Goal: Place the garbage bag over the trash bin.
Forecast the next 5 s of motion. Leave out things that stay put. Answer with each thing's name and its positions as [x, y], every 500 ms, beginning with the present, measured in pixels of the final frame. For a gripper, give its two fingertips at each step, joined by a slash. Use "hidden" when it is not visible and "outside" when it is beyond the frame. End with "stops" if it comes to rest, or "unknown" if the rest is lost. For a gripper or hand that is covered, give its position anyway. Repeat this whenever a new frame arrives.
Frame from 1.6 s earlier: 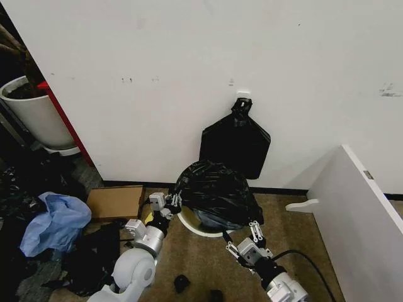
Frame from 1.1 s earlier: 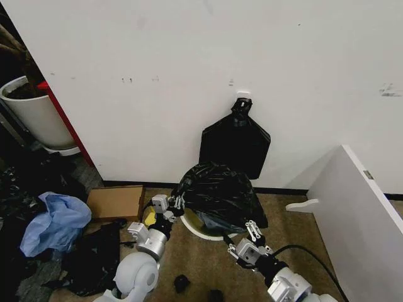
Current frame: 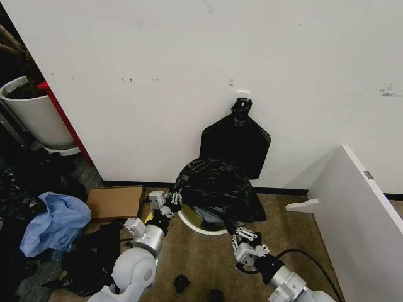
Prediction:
black garbage bag: [219, 190] [216, 189] [213, 189] [211, 191] [209, 200] [208, 200] [209, 197] [221, 206] [227, 212] [230, 214] [230, 216]
white trash bin: [213, 200] [211, 196] [209, 193] [208, 194] [209, 201] [209, 201] [210, 198] [220, 208] [226, 214] [227, 216] [227, 218]
robot's left gripper: [180, 184]/[182, 184] [178, 181]/[179, 181] [176, 183]/[177, 182] [176, 183]/[177, 183] [177, 188]/[178, 188] [177, 188]/[179, 188] [173, 184]/[175, 183] [188, 186]/[189, 186] [199, 191]/[200, 191] [199, 194]/[200, 194] [201, 196]/[203, 197]
robot's right gripper: [224, 220]/[224, 220] [200, 260]/[200, 260] [224, 234]/[224, 234] [230, 235]/[226, 242] [228, 206]/[210, 229] [228, 197]/[213, 207] [225, 196]/[209, 206] [224, 203]/[220, 203] [225, 204]/[225, 204] [231, 194]/[231, 194] [241, 196]/[241, 196]

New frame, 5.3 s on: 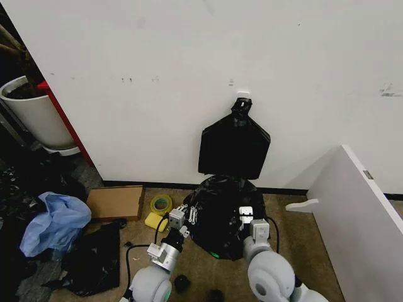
black garbage bag: [225, 216] [230, 216] [232, 214] [235, 214] [236, 215] [233, 216] [220, 209] [200, 197] [183, 187] [180, 189] [185, 191]
white trash bin: [224, 218] [228, 218] [230, 216] [231, 216] [232, 218] [230, 218] [219, 212] [204, 203] [191, 195] [191, 198] [194, 199]
robot's left gripper: [196, 194]/[198, 195] [203, 194]/[204, 194] [204, 189]/[205, 189] [202, 190]/[203, 191] [205, 197]/[206, 197] [201, 196]/[202, 196] [190, 188]/[191, 188] [177, 188]/[178, 188] [160, 191]/[160, 190] [159, 195]/[159, 194] [163, 194]/[164, 194]
robot's right gripper: [234, 208]/[234, 208] [227, 214]/[227, 214] [228, 210]/[228, 210] [229, 203]/[229, 203] [238, 193]/[237, 193] [231, 191]/[231, 191] [210, 192]/[209, 193] [233, 186]/[216, 188] [243, 212]/[217, 209] [230, 217]/[206, 216] [225, 209]/[210, 209]

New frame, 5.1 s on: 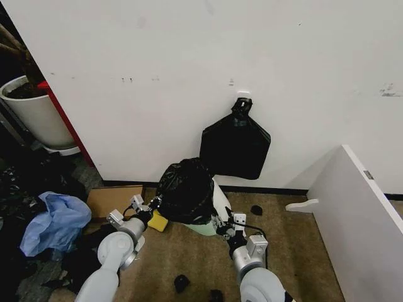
black garbage bag: [186, 191] [187, 187] [189, 184] [190, 180] [201, 204] [211, 227] [215, 230] stops
white trash bin: [195, 199] [195, 194] [196, 190] [197, 186] [204, 210] [210, 234] [213, 235] stops
robot's left gripper: [163, 194]/[164, 194] [164, 193]/[165, 192] [164, 190]/[164, 189] [164, 182]/[164, 182] [171, 199]/[172, 198] [182, 214]/[183, 214] [177, 215]/[188, 213] [158, 203]/[181, 200] [139, 176]/[169, 177] [136, 178]/[167, 181] [136, 180]/[168, 182]
robot's right gripper: [224, 209]/[211, 208] [218, 206]/[217, 206] [222, 211]/[222, 211] [221, 226]/[213, 226] [268, 176]/[241, 177] [267, 180]/[237, 181] [267, 181]/[237, 181] [276, 180]/[246, 179] [306, 183]/[275, 184] [306, 189]/[275, 190] [308, 188]/[276, 188]

